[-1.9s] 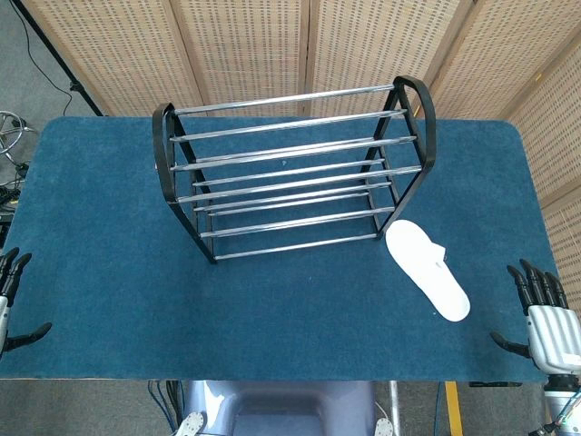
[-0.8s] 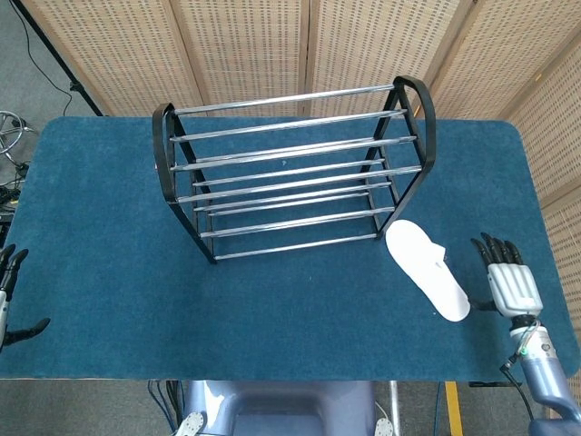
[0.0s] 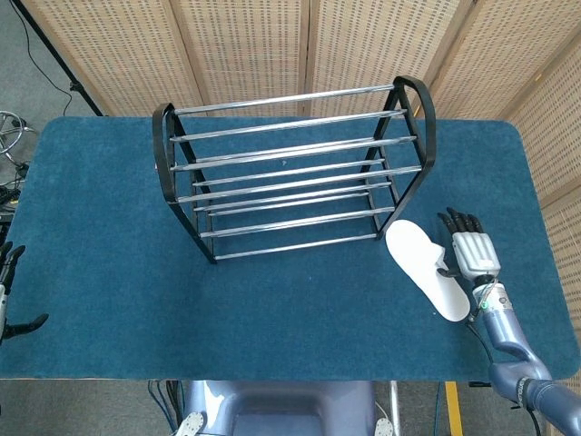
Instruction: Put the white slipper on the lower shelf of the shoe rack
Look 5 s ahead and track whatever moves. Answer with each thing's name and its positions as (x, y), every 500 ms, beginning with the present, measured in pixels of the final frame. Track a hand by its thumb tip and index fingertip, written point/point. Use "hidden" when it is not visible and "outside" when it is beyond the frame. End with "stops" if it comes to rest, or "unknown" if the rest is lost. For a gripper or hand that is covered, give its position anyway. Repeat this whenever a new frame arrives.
white slipper: (428, 270) (428, 270) (428, 270) (426, 267) (424, 260) (426, 258) (430, 264) (417, 282) (383, 286) (358, 285) (339, 280)
right robot hand: (438, 269)/(438, 213) (432, 272)/(433, 216) (428, 268)/(429, 213) (427, 263)/(427, 213) (430, 250)/(427, 222) (438, 246)/(430, 231) (442, 253)/(433, 238) (428, 266)/(418, 252) (397, 275)/(382, 263) (371, 276)/(355, 264) (350, 269)/(335, 258)

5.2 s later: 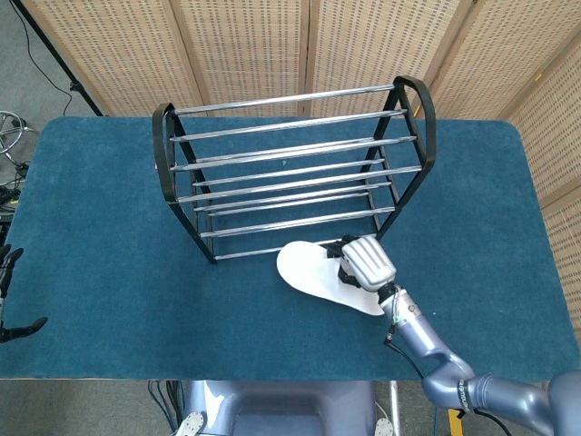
white slipper: (331, 278) (319, 270) (320, 256) (320, 244) (323, 235) (323, 225) (327, 219) (332, 215) (335, 213) (332, 214) (328, 218)
left robot hand: (46, 319)/(23, 249) (45, 319)/(21, 249) (44, 319)/(18, 249) (41, 318)/(14, 248) stops
right robot hand: (341, 266)/(328, 254) (327, 258)/(315, 247) (328, 243)/(317, 233) (330, 233)/(322, 223) (335, 223)/(329, 210) (338, 211)/(334, 200) (344, 202)/(342, 191) (348, 199)/(345, 187) (347, 197)/(346, 184) (340, 198)/(346, 179) (332, 204)/(344, 172)

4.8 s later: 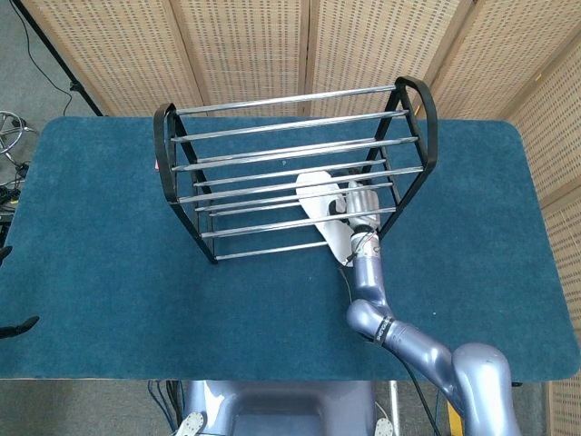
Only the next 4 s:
left robot hand: (38, 318)/(12, 247) (37, 318)/(10, 247) (38, 318)/(10, 247) (40, 318)/(13, 247) (42, 320)/(17, 248) (45, 321)/(21, 250) stops
right robot hand: (333, 202)/(345, 173) (330, 207)/(341, 171) (328, 212)/(338, 174) (331, 222)/(334, 186) (336, 236)/(335, 200) (341, 263)/(332, 229) (355, 297)/(339, 273) (410, 281)/(398, 270) (488, 241)/(478, 219)

